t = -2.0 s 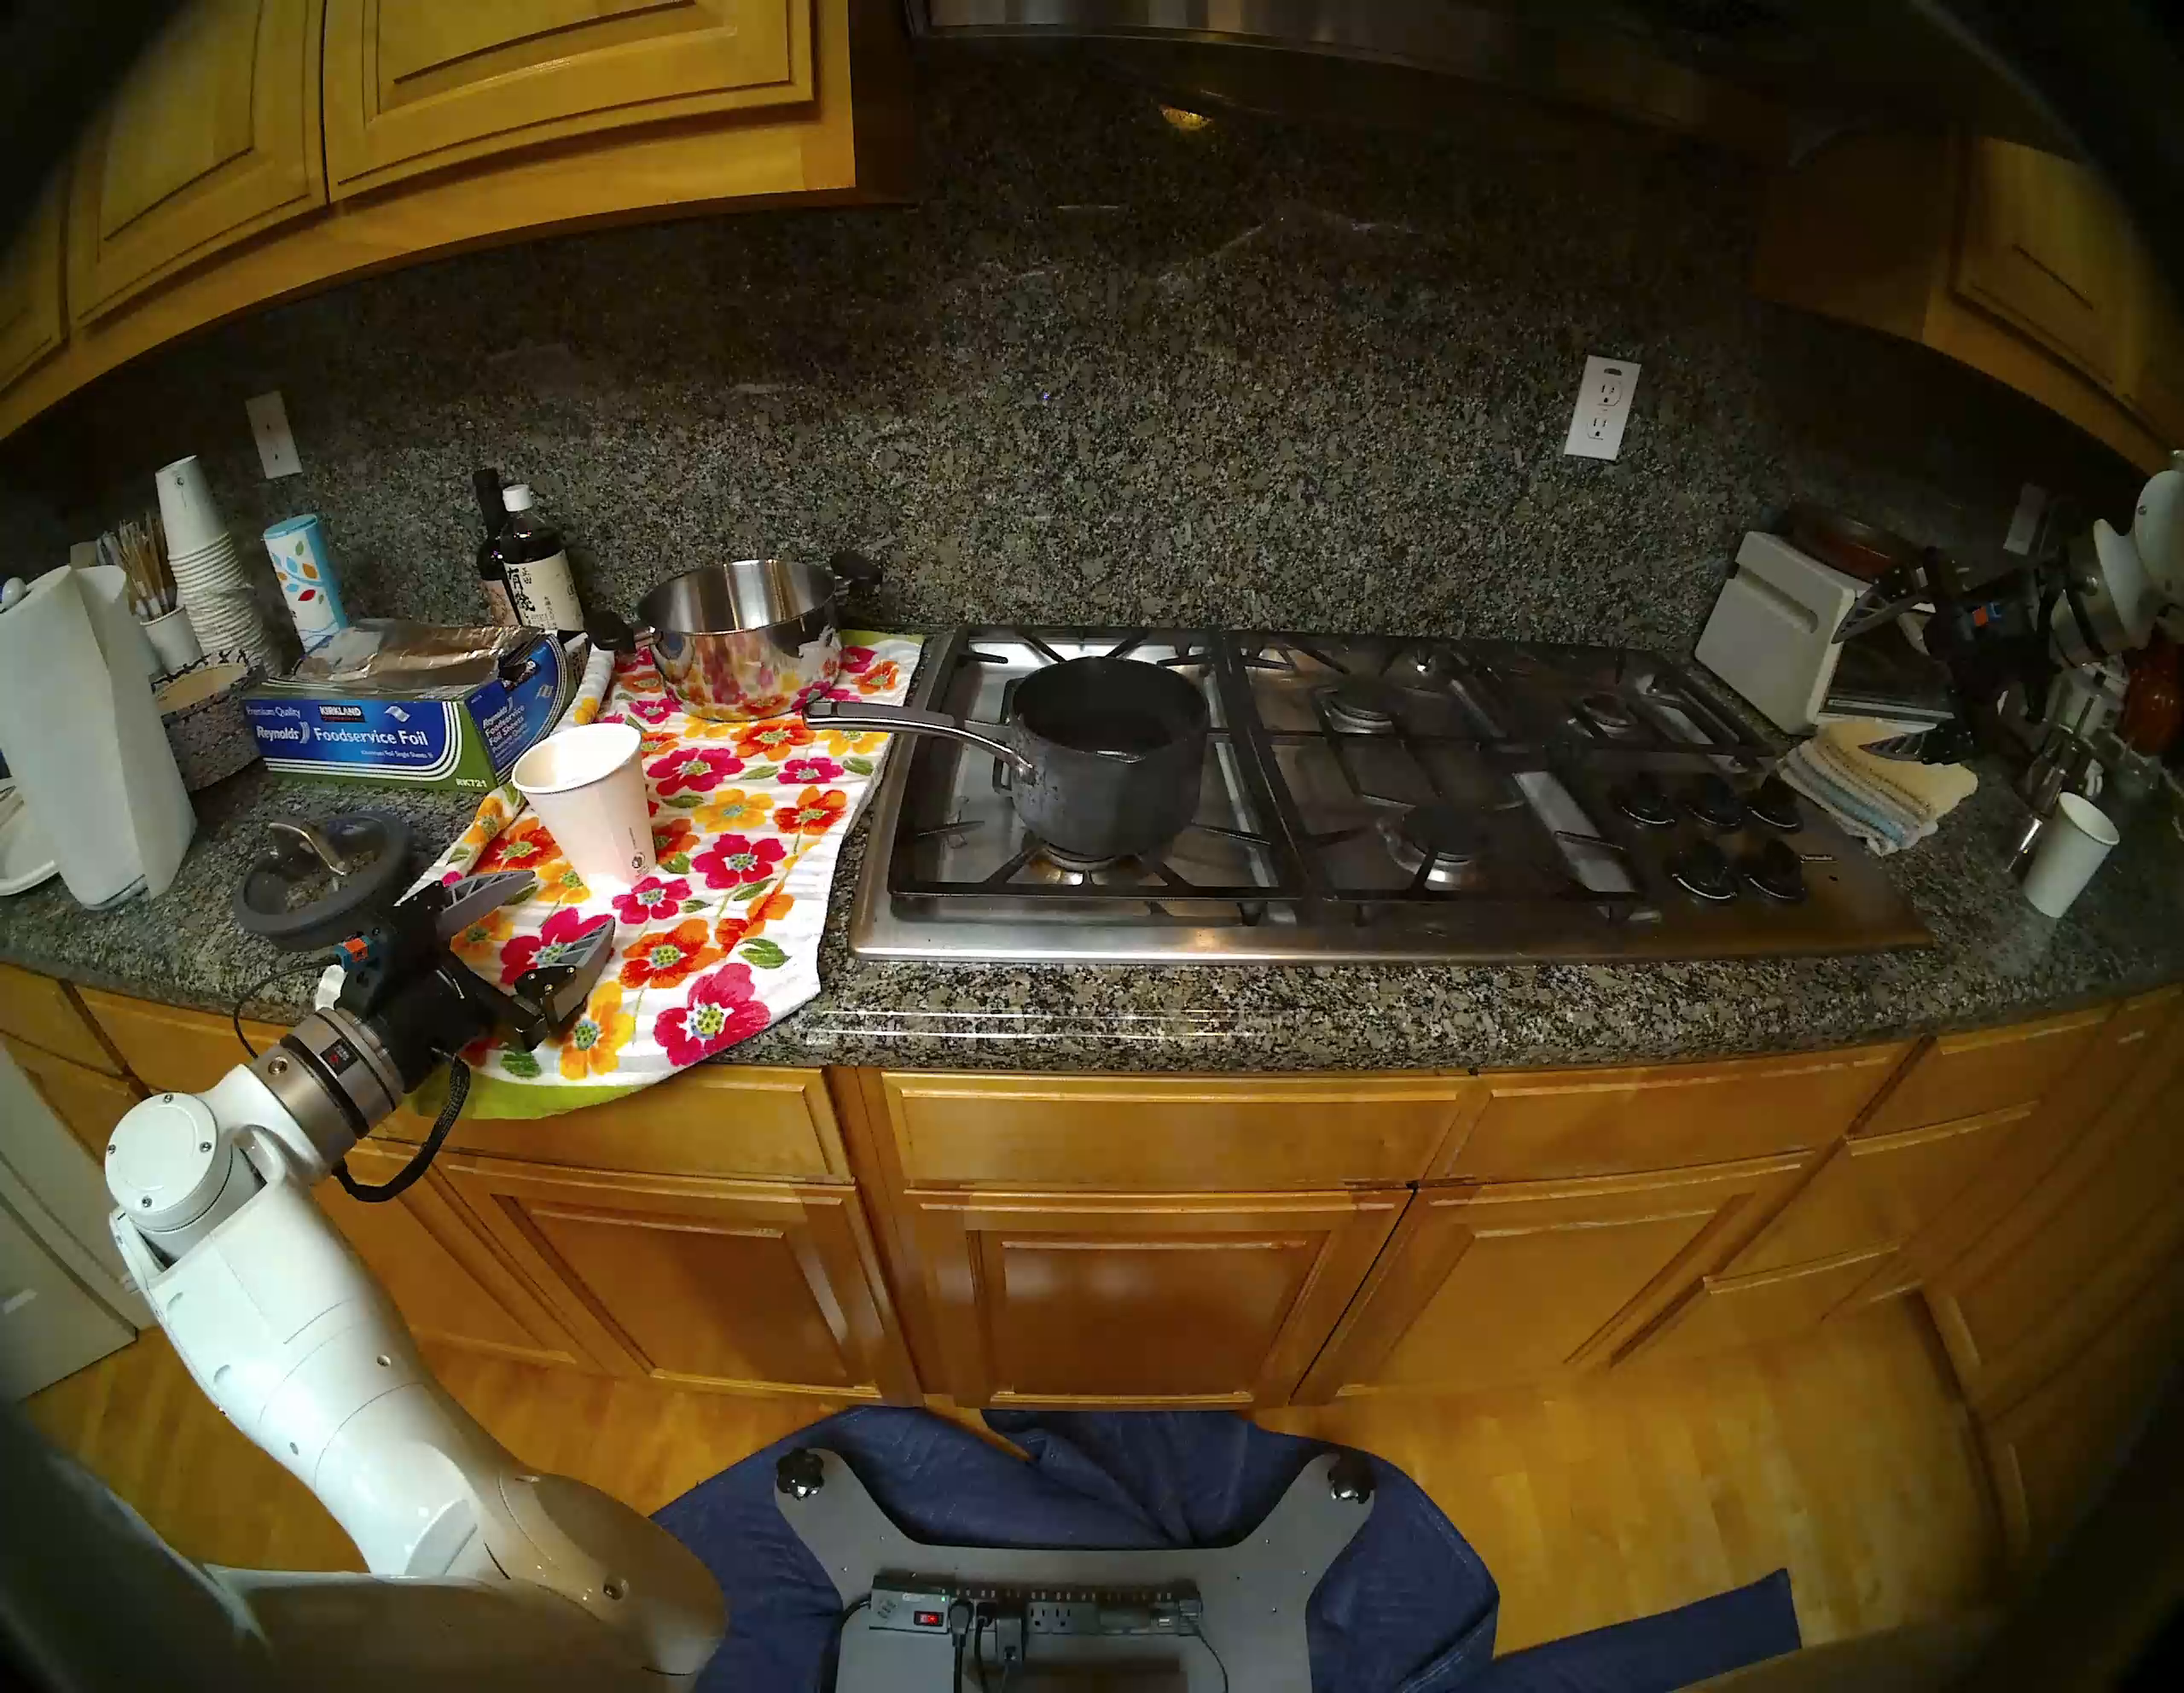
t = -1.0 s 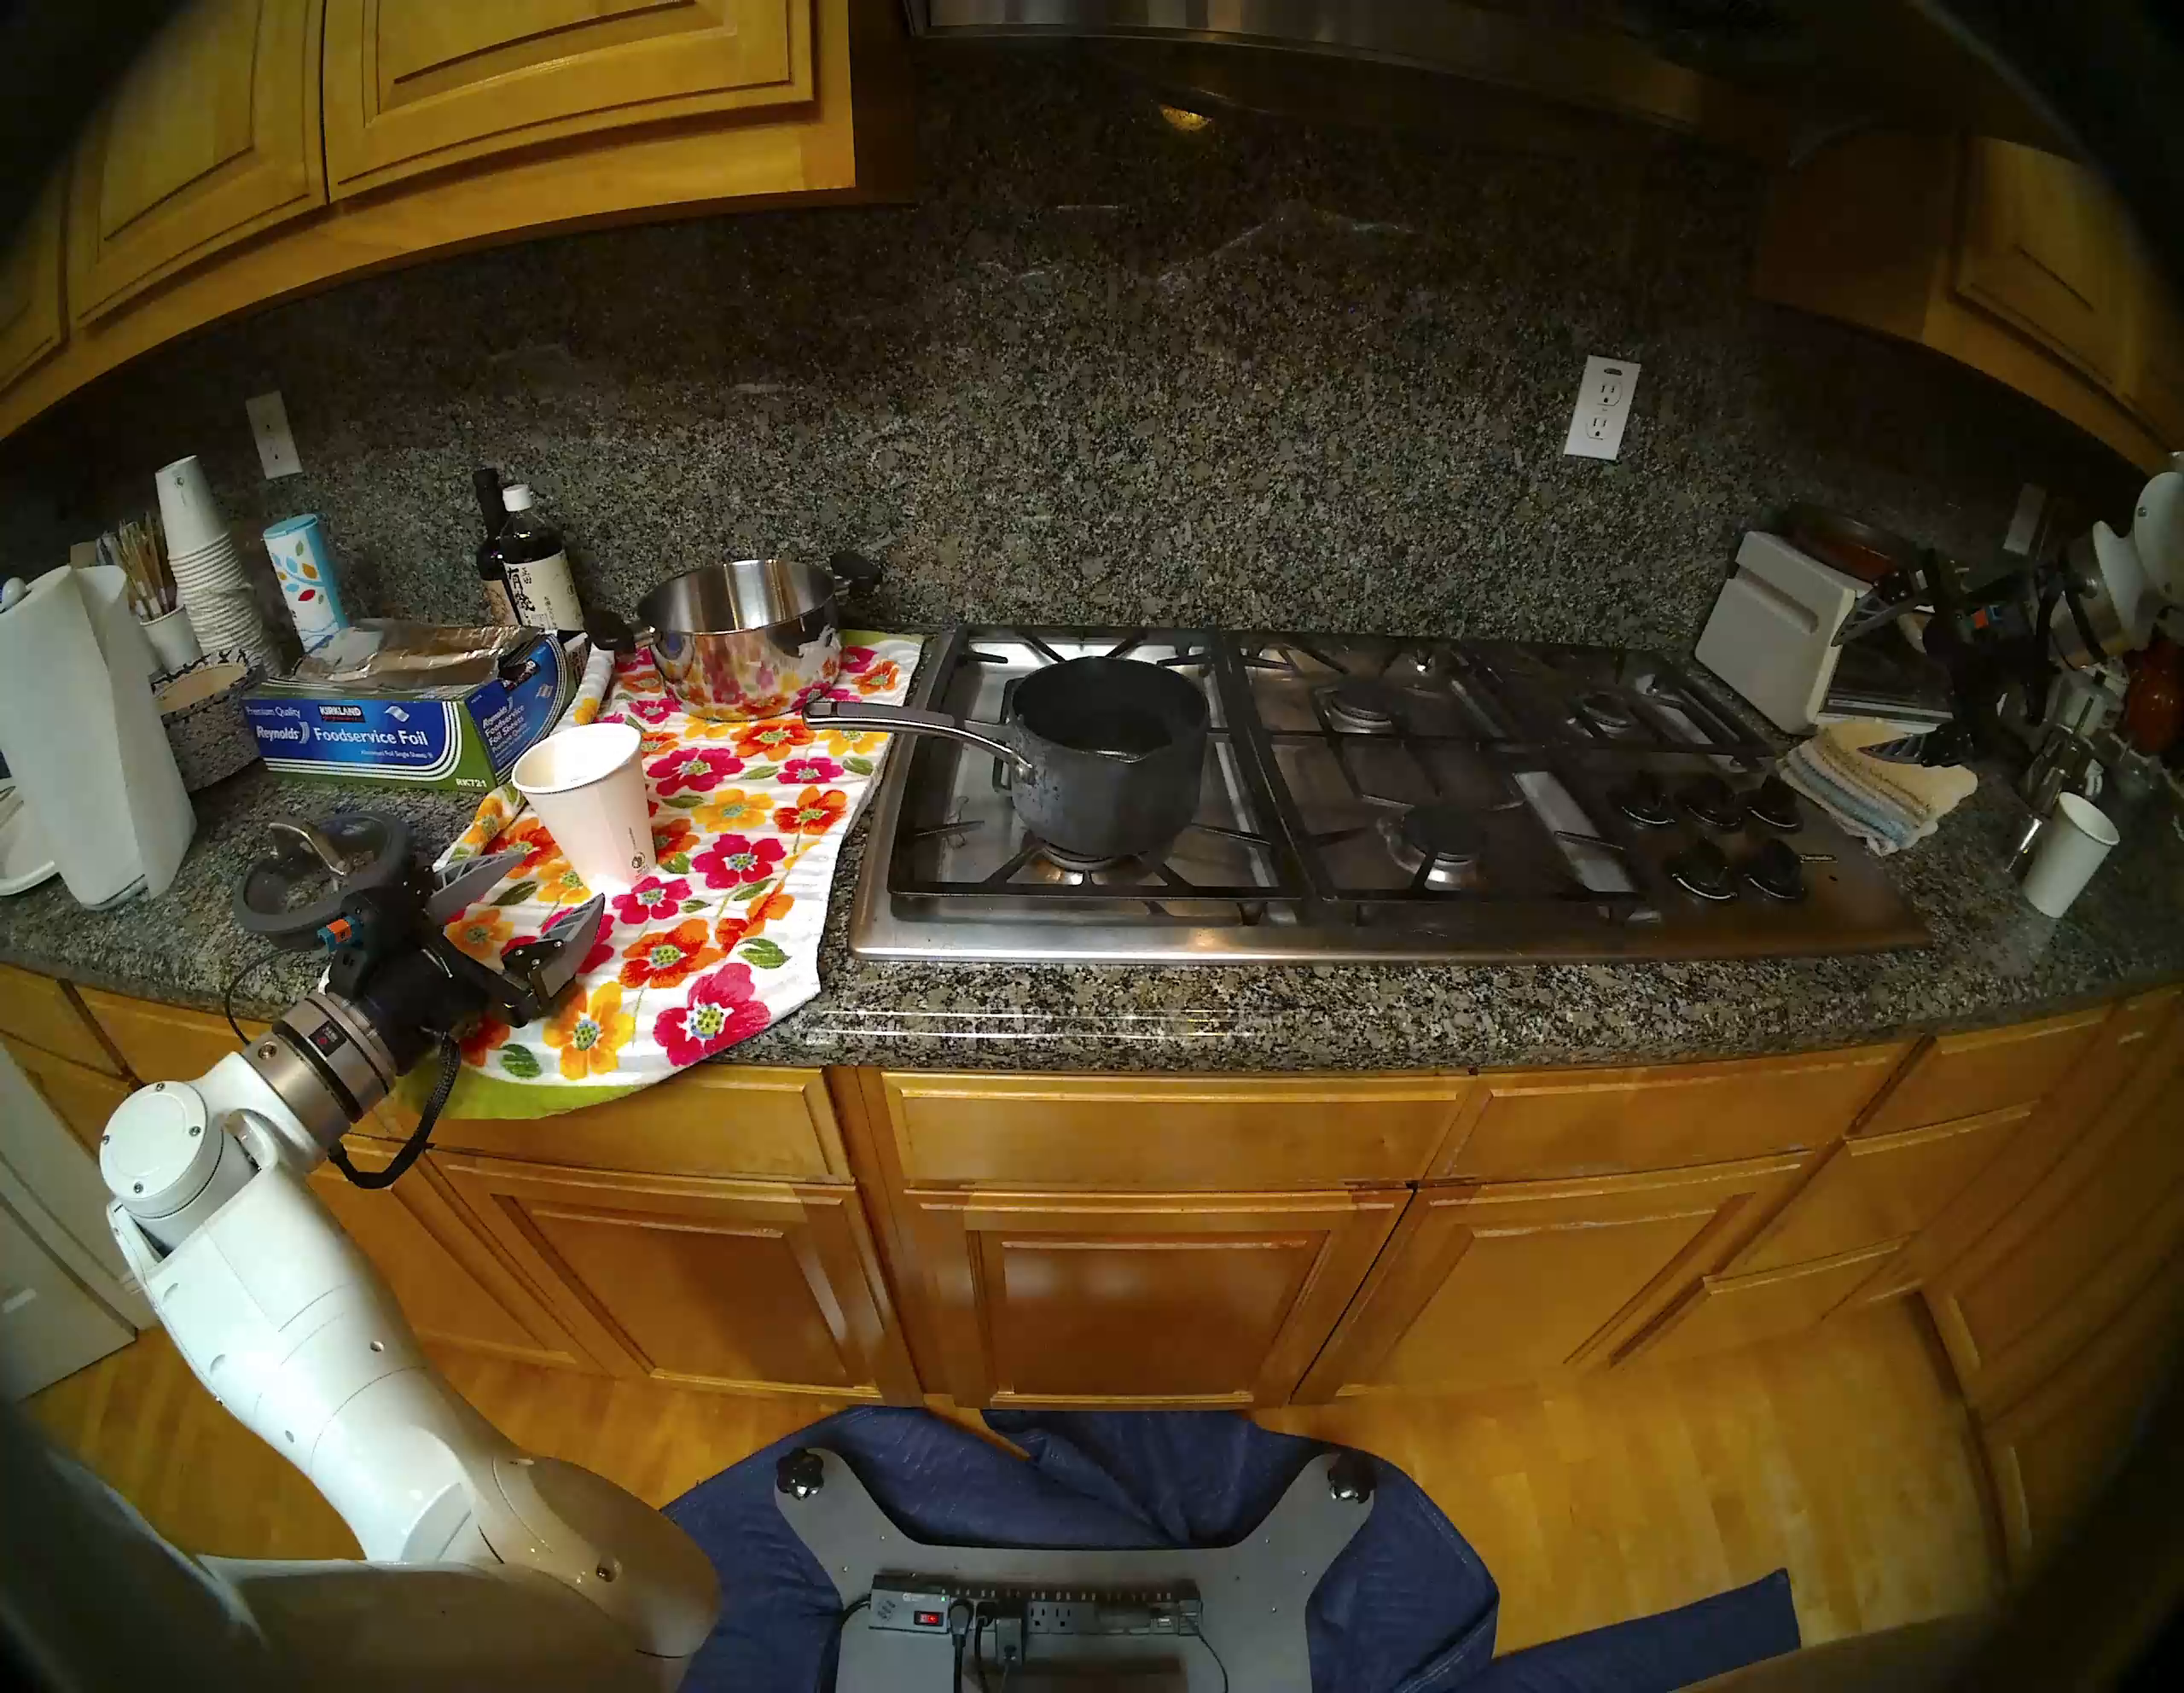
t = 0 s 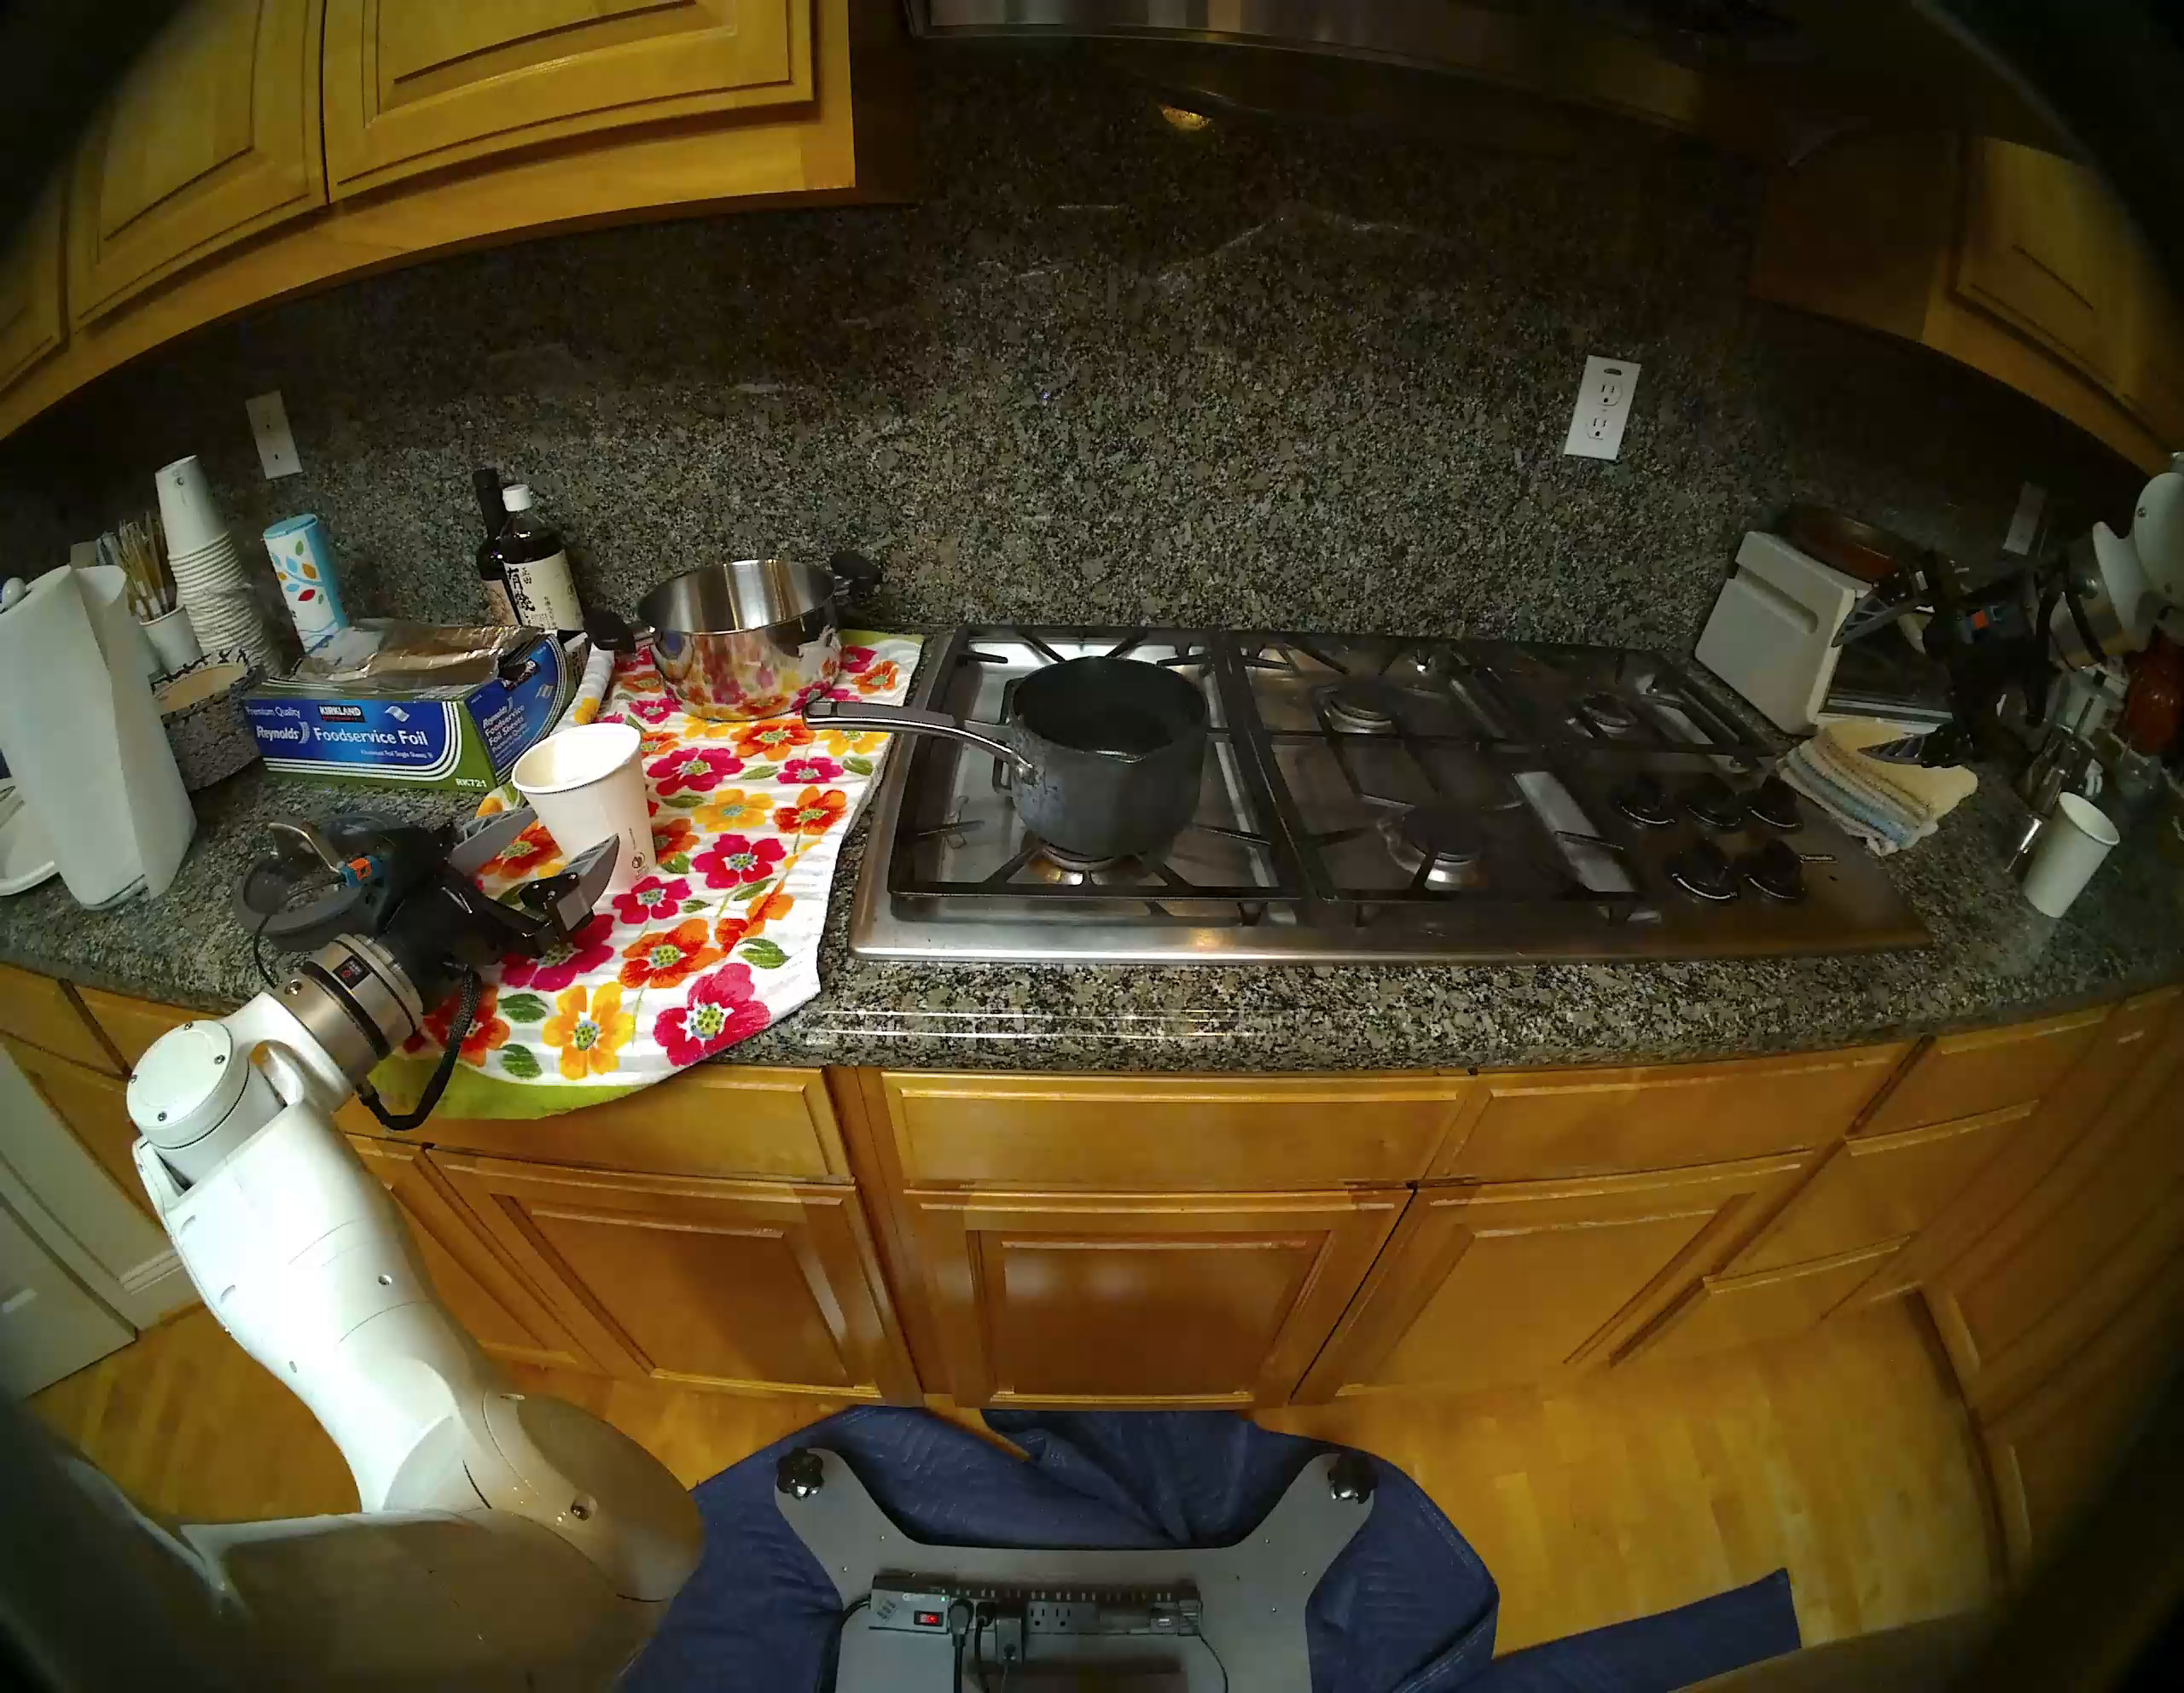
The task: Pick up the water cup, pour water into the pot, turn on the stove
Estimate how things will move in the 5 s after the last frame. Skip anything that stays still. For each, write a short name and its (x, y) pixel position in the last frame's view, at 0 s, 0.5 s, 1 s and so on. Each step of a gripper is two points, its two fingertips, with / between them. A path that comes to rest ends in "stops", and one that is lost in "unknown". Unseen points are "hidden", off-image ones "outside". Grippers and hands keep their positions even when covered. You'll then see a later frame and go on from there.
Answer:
white paper cup: (590, 809) (590, 809) (590, 809) (590, 809) (590, 809) (590, 809) (590, 807) (590, 802) (597, 765) (624, 731) (650, 708)
black two-finger gripper: (532, 809)/(618, 840) (538, 801)/(624, 832) (543, 793)/(631, 824) (549, 787)/(637, 818) (555, 785)/(642, 814) (562, 782)/(647, 810) (567, 783)/(647, 807) (570, 778)/(645, 802) (577, 744)/(652, 768) (604, 713)/(676, 734) (632, 691)/(701, 714)

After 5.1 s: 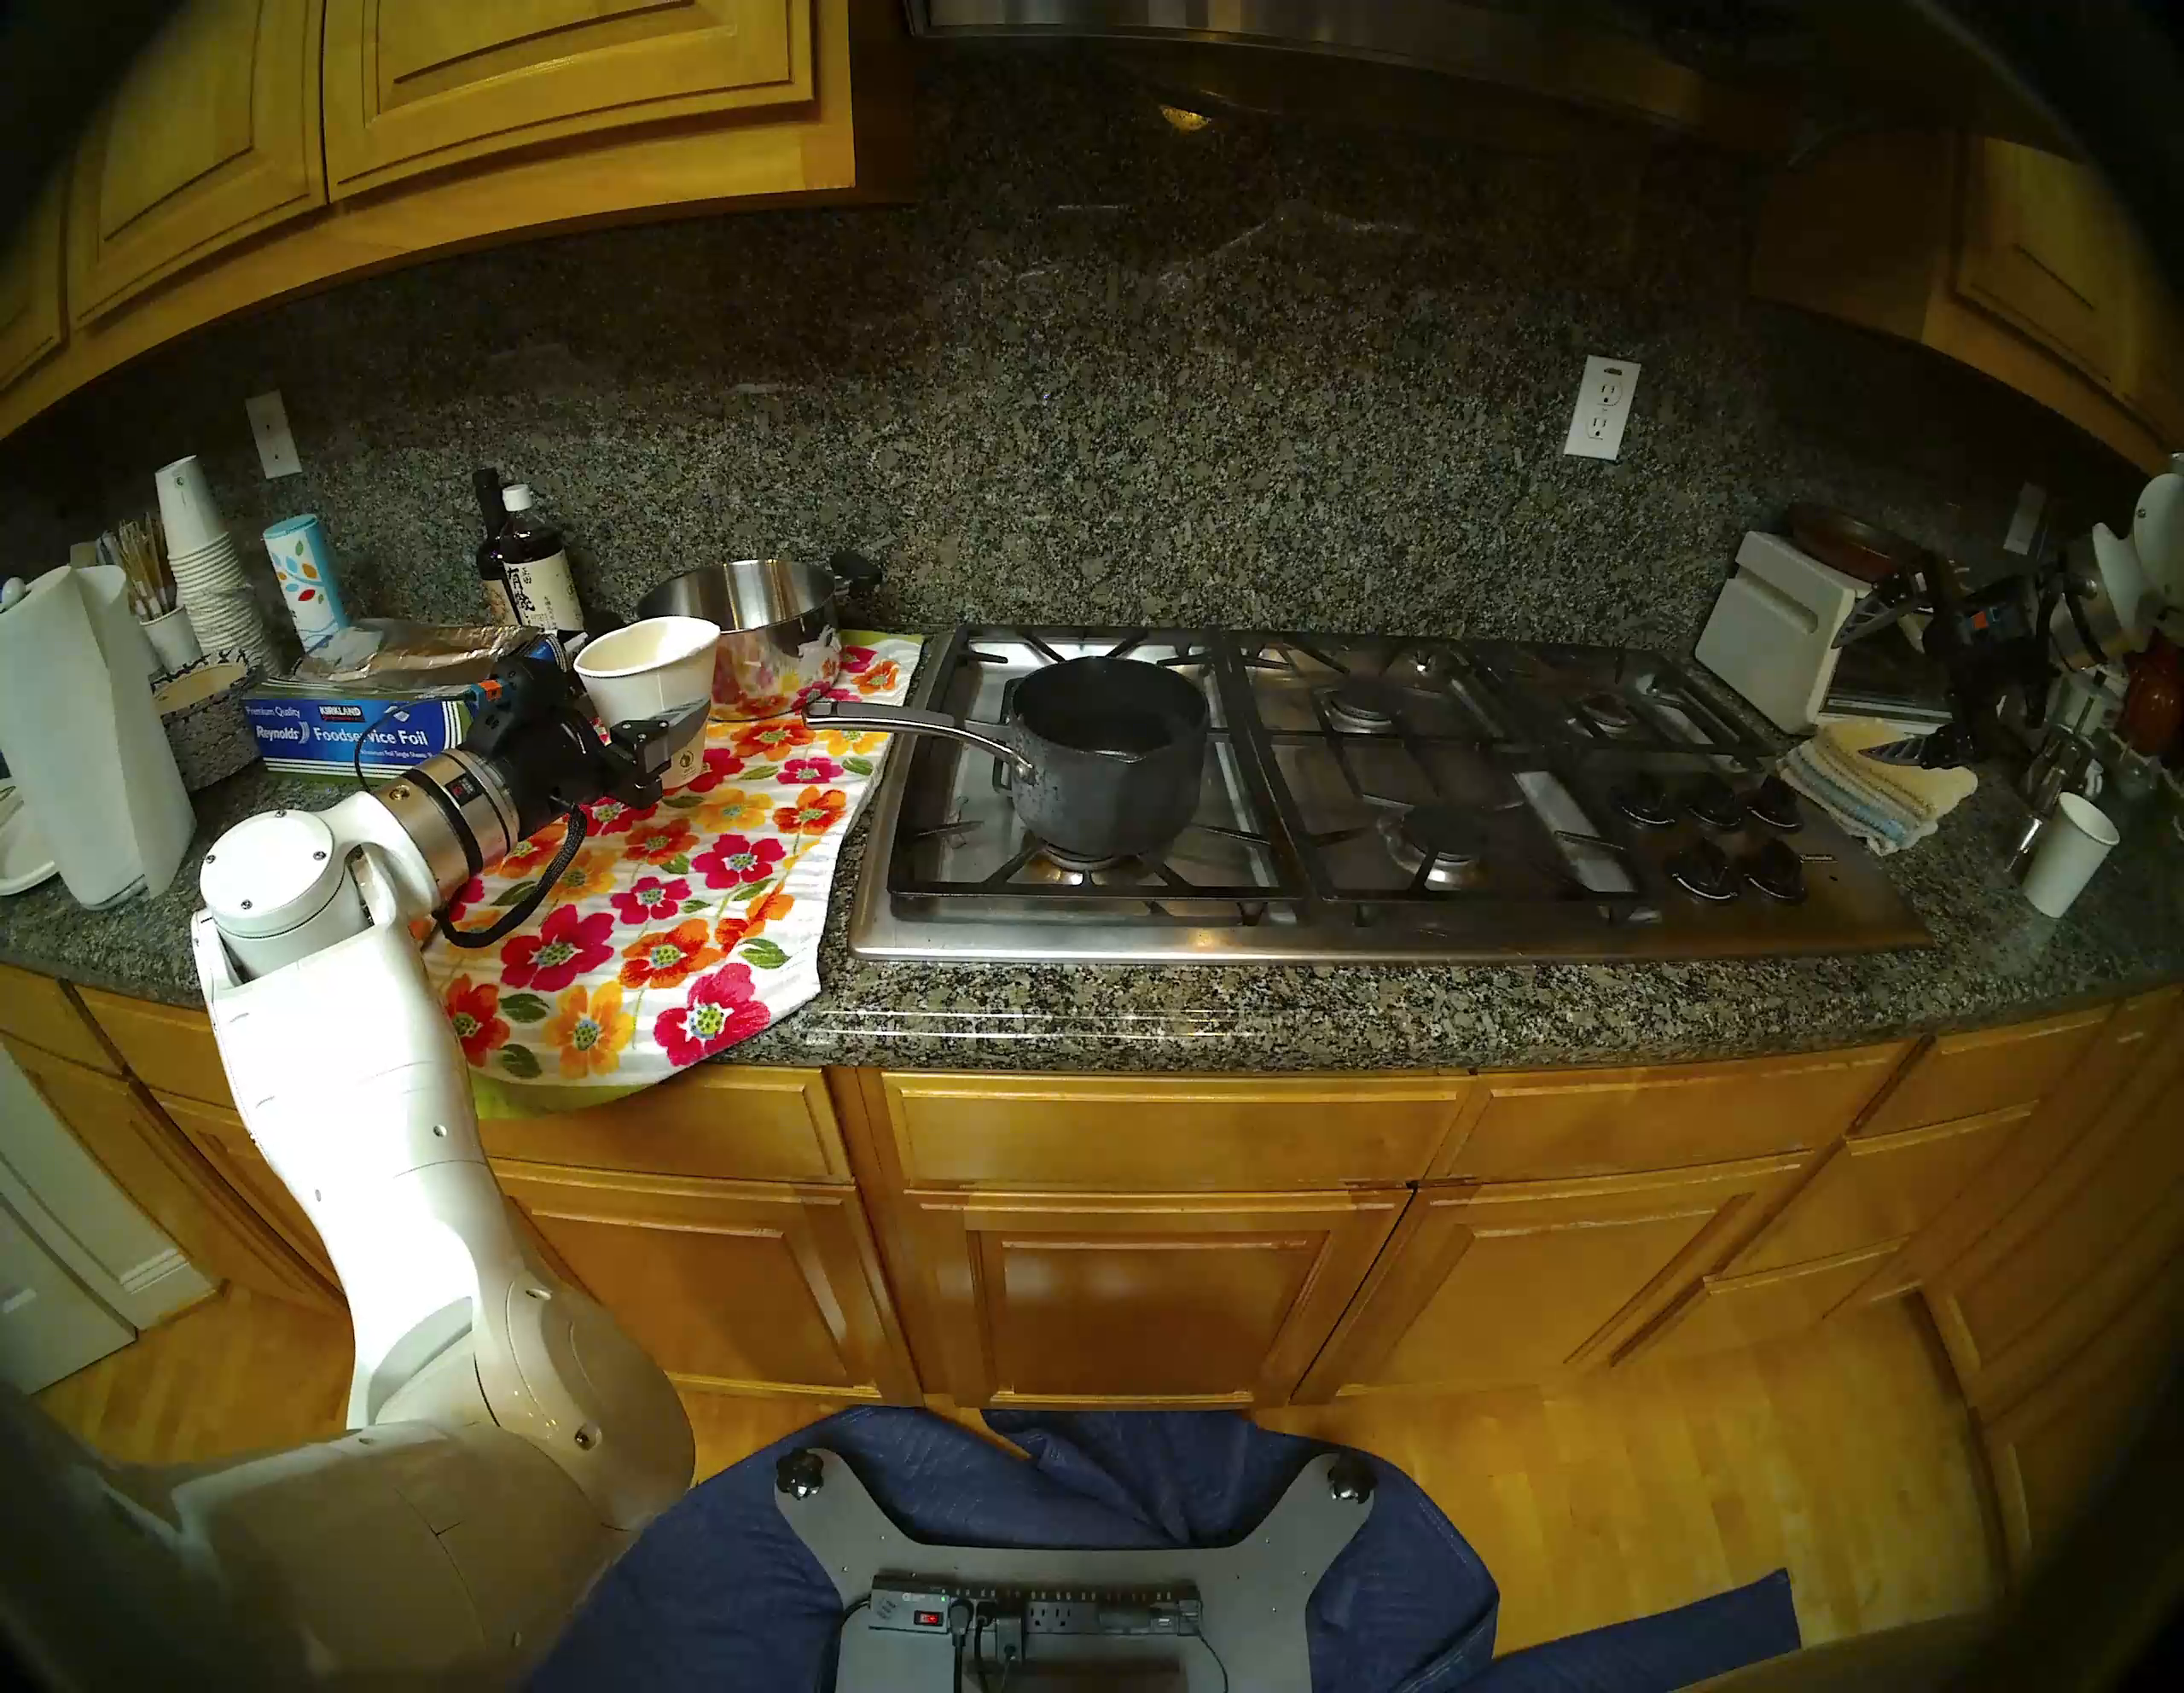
white paper cup: (655, 703) (672, 666) (685, 646) (693, 646) (746, 667) (829, 696) (925, 737) (928, 717) (894, 703) (920, 686) (942, 683)
black two-finger gripper: (638, 686)/(706, 710) (659, 652)/(723, 676) (674, 634)/(736, 663) (685, 636)/(749, 666) (743, 655)/(804, 687) (833, 683)/(887, 717) (925, 724)/(969, 765) (932, 706)/(973, 747) (895, 695)/(933, 736) (917, 685)/(952, 728) (939, 685)/(970, 730)

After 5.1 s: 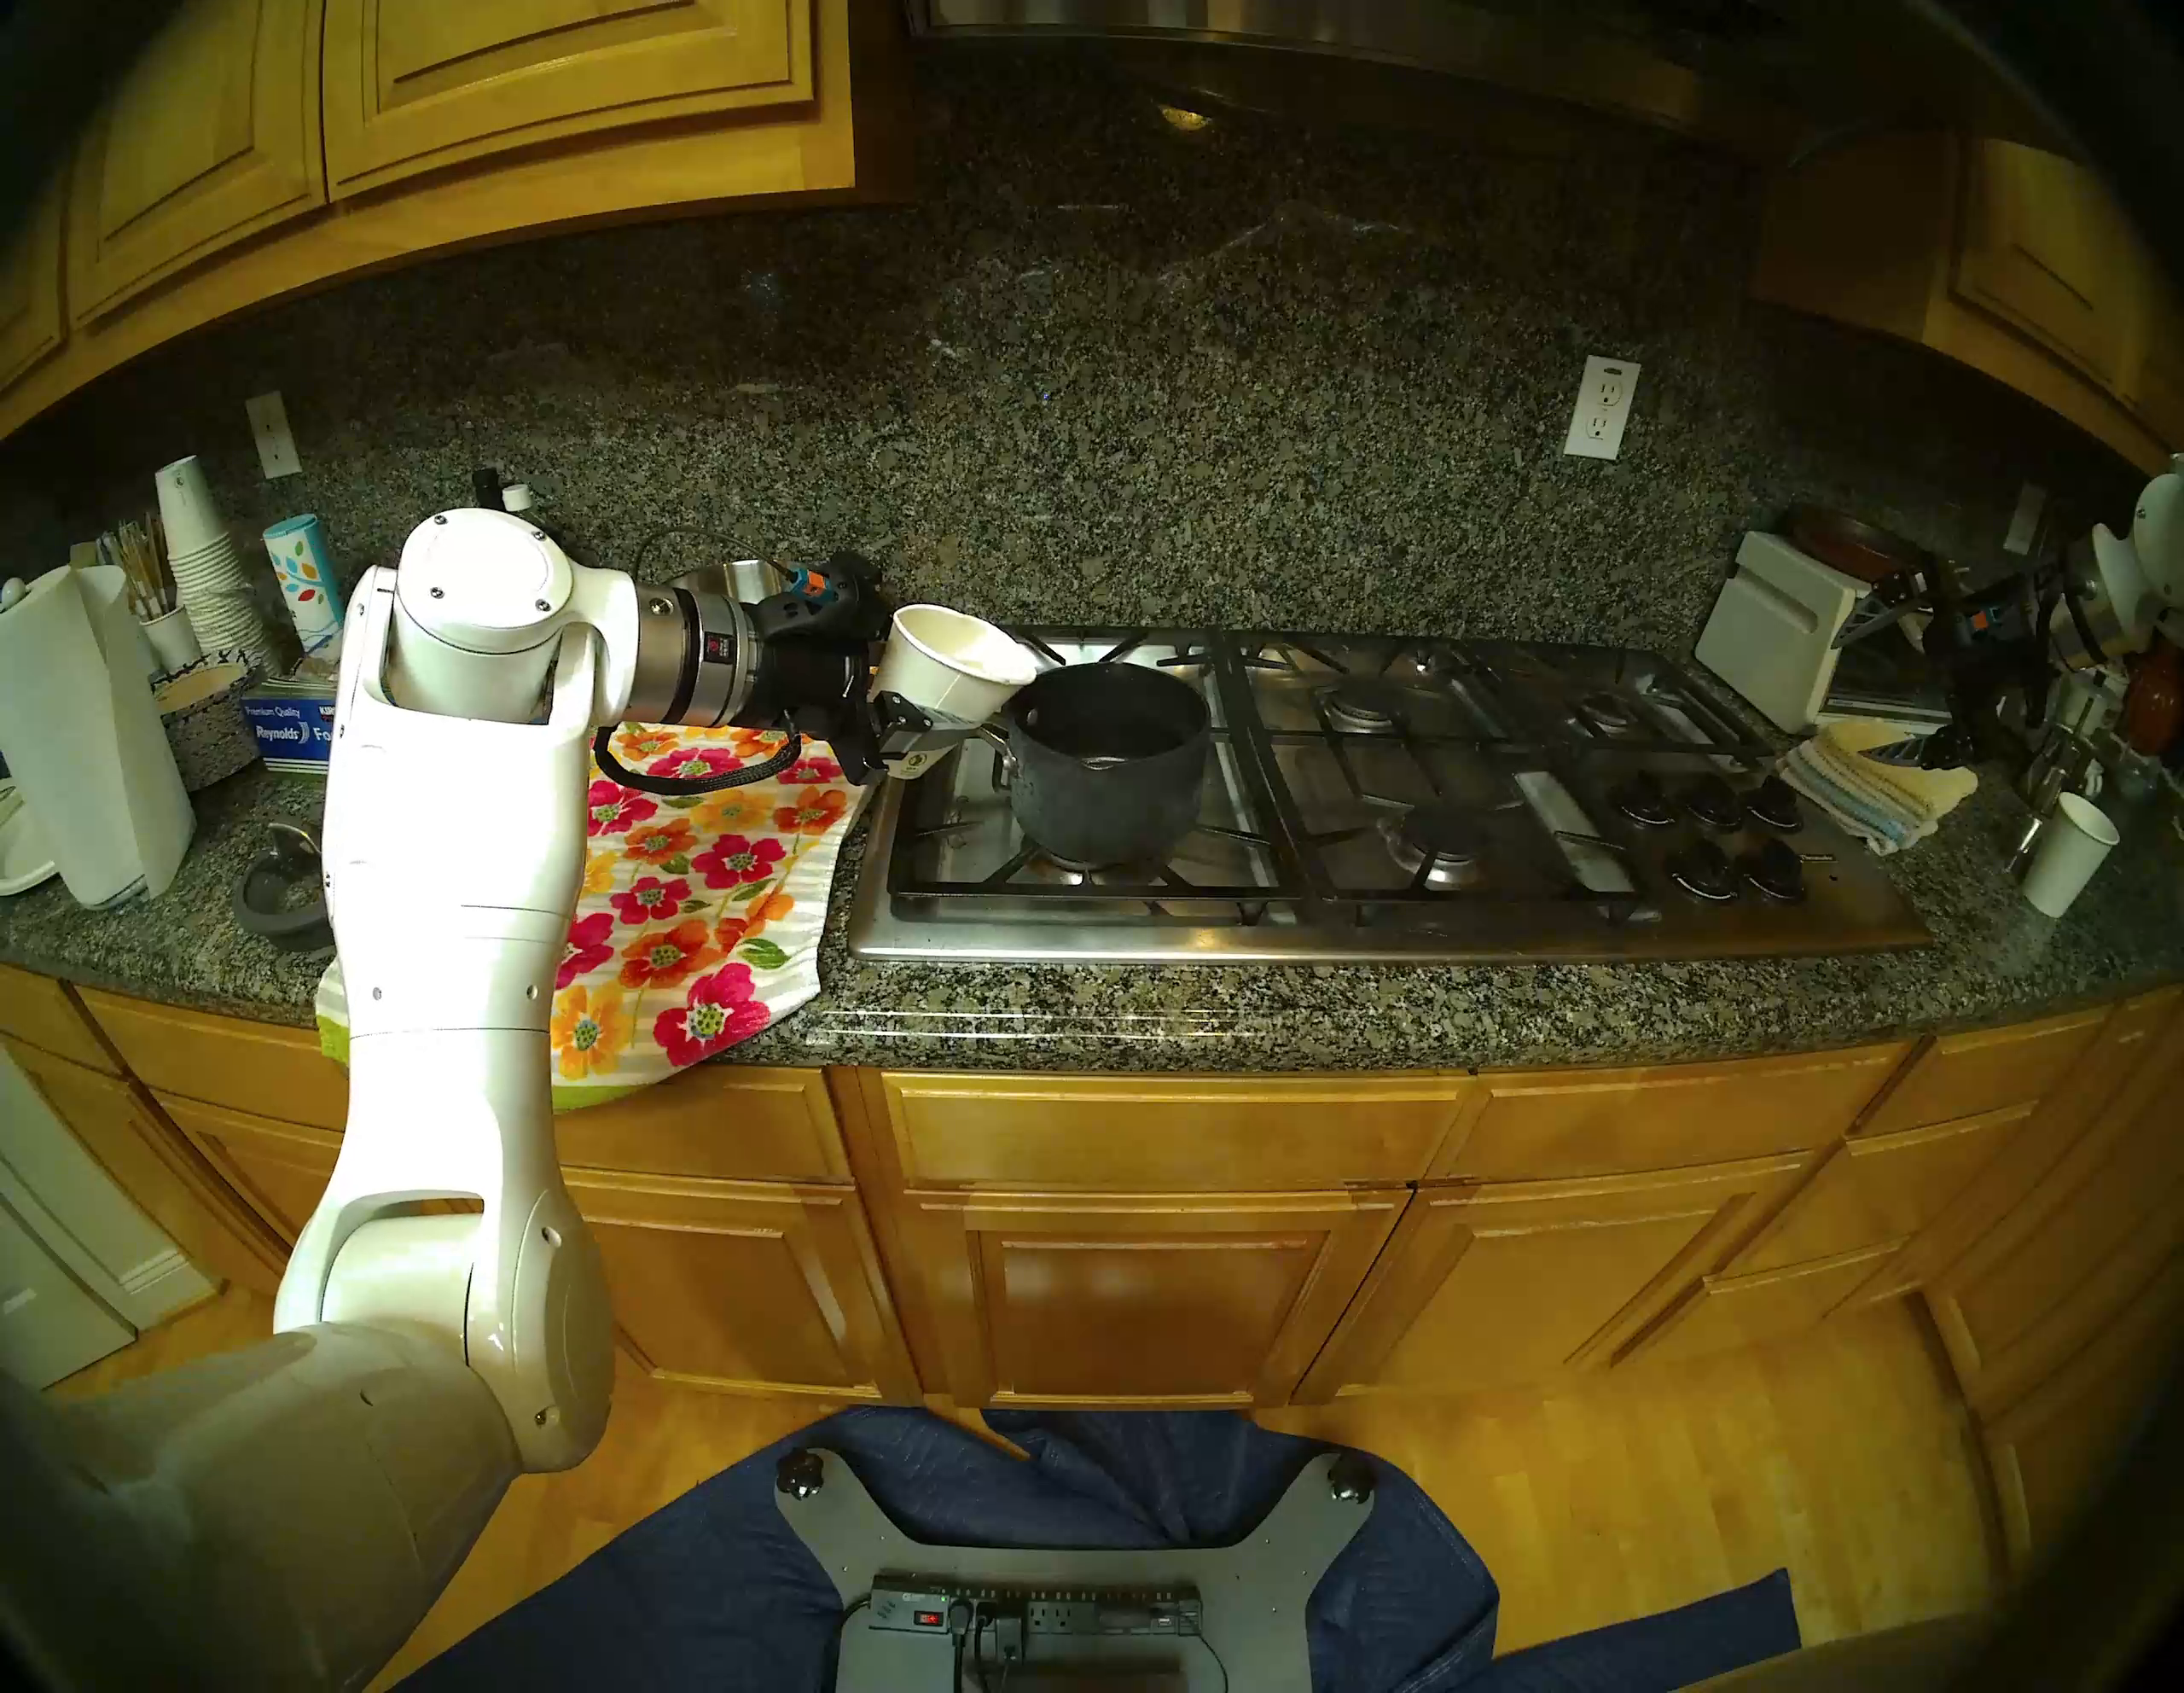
white paper cup: (945, 683) (955, 679) (955, 674) (957, 669) (961, 667) (958, 659) (962, 653) (966, 645) (981, 642) (994, 648) (996, 652)

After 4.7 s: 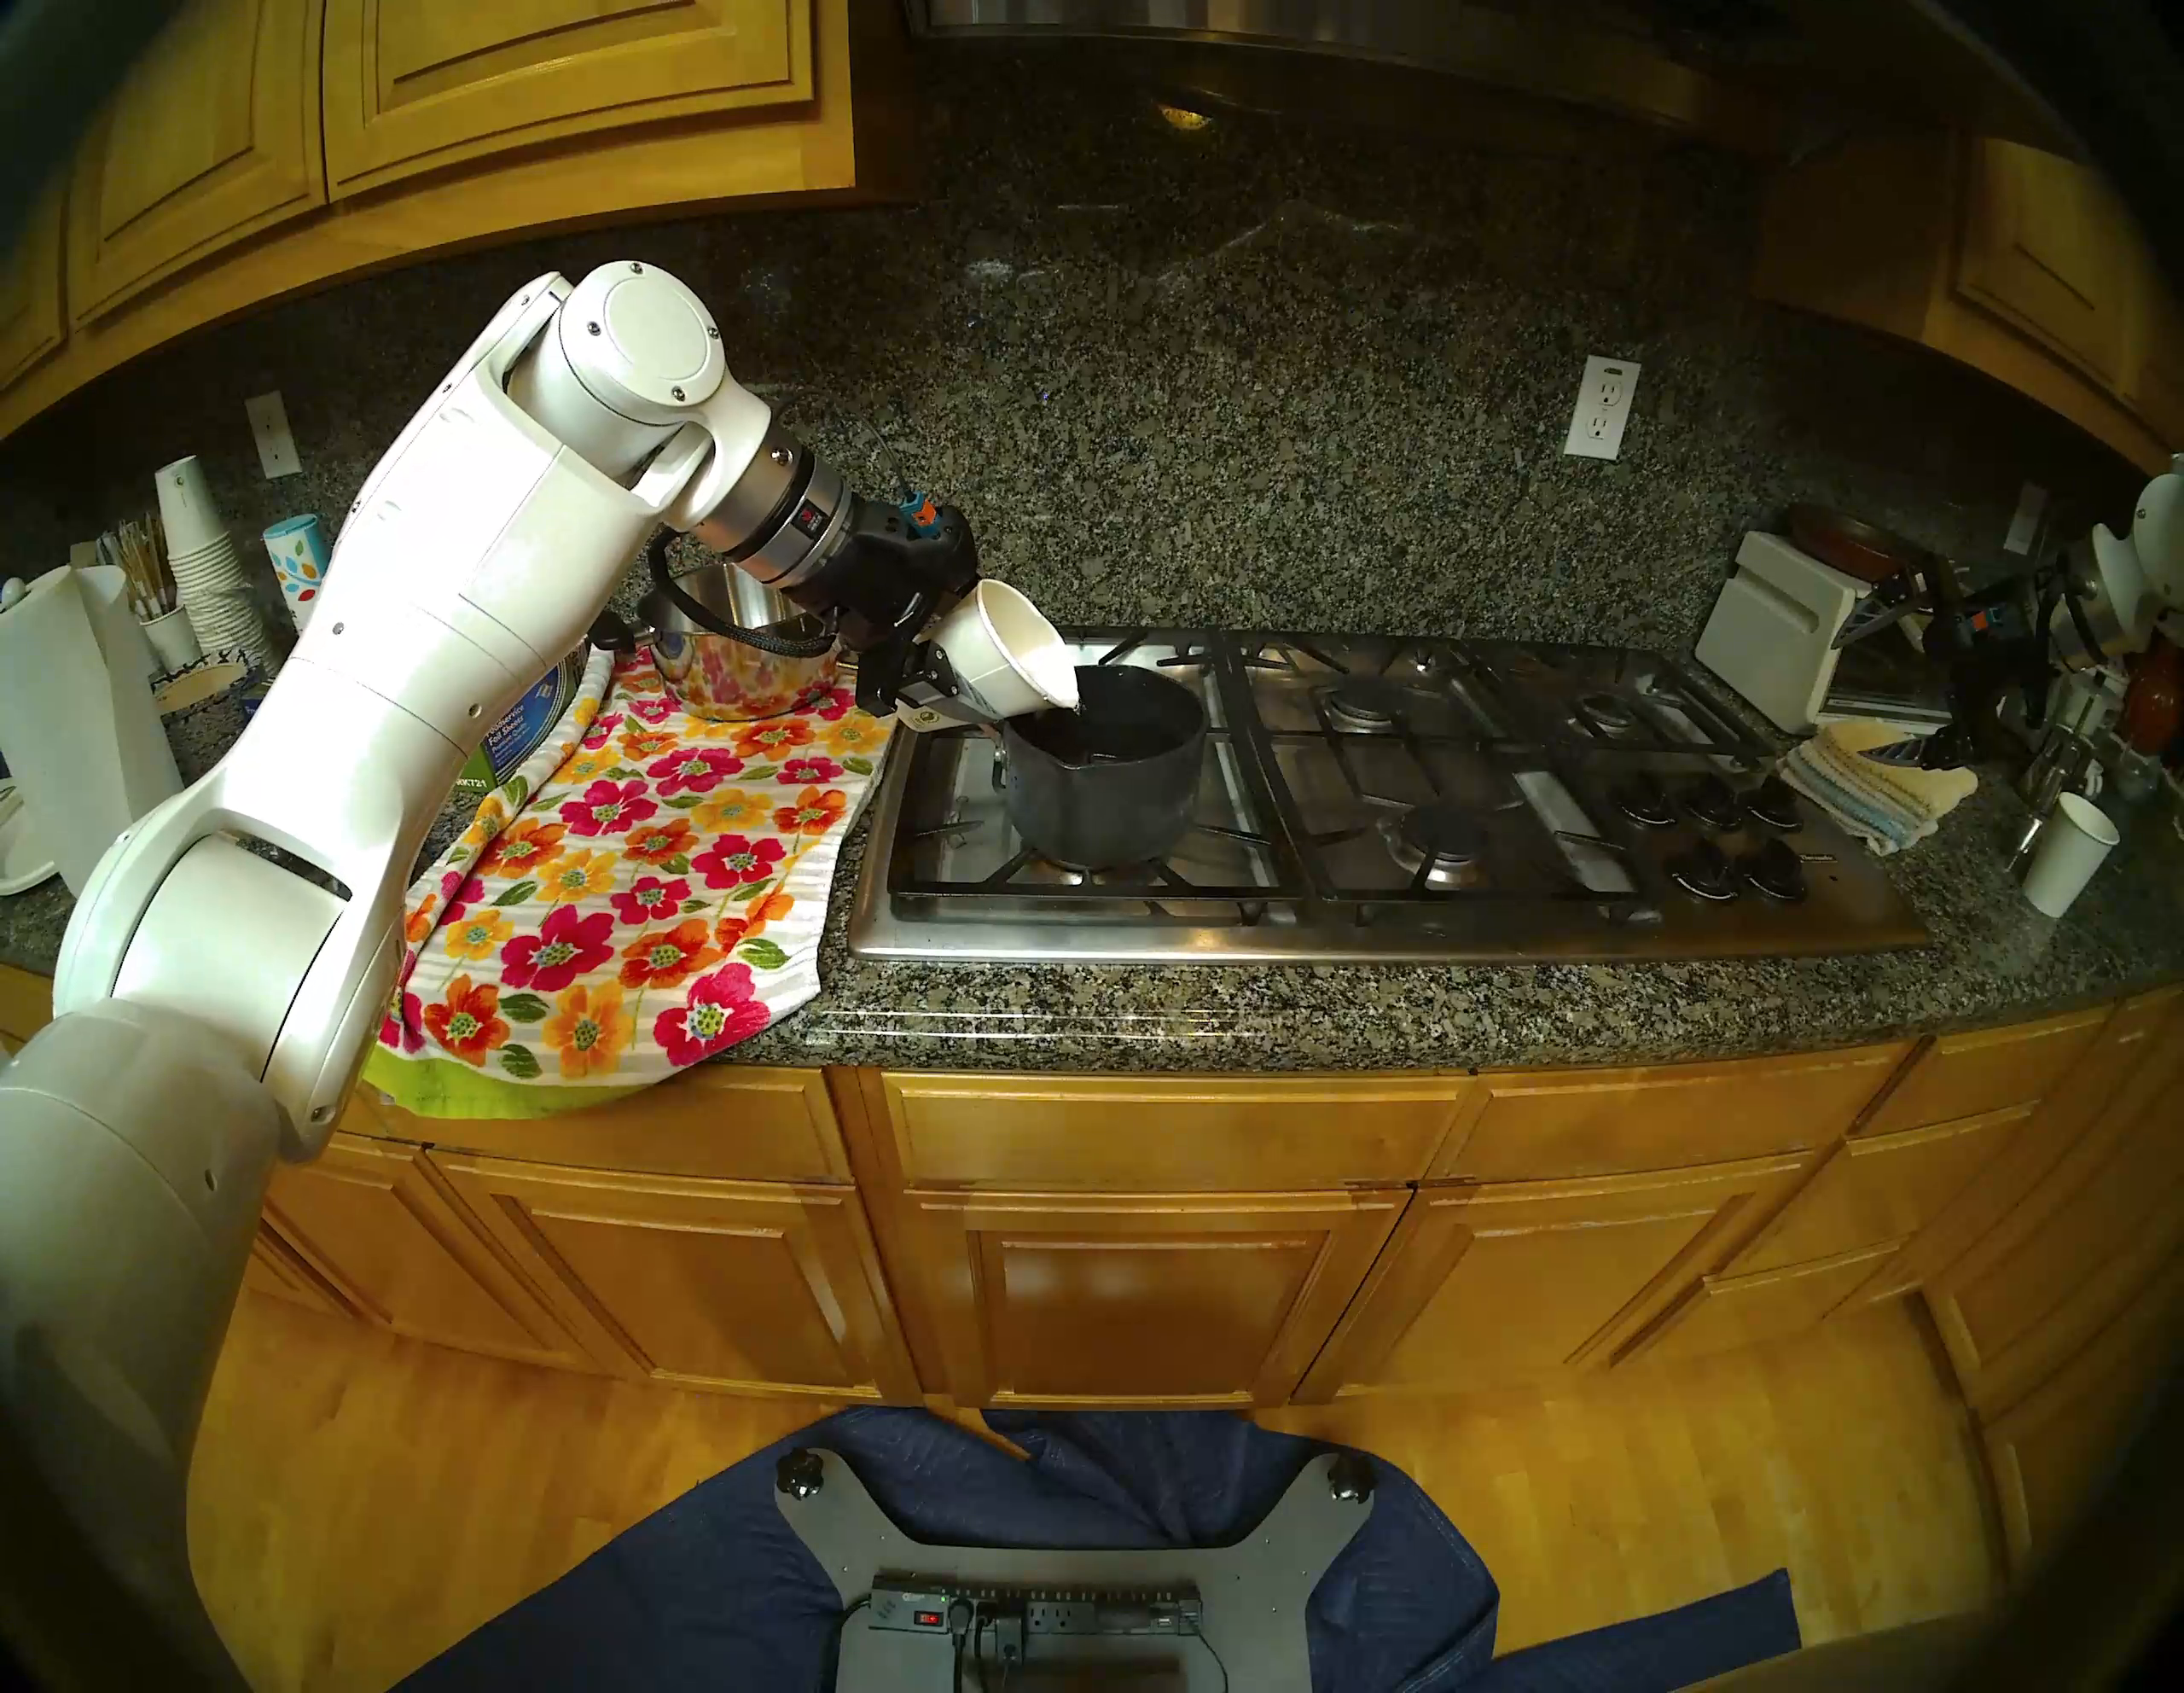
white paper cup: (996, 652) (996, 652) (976, 635) (966, 611) (969, 604) (979, 614) (985, 606) (991, 597) (999, 591) (1012, 592) (1025, 593)
black two-finger gripper: (976, 679)/(990, 724) (973, 679)/(984, 724) (955, 662)/(962, 703) (942, 635)/(949, 676) (945, 628)/(952, 669) (955, 635)/(959, 676) (963, 625)/(965, 665) (970, 615)/(971, 654) (979, 607)/(979, 645) (993, 606)/(992, 642) (1008, 605)/(1005, 639)

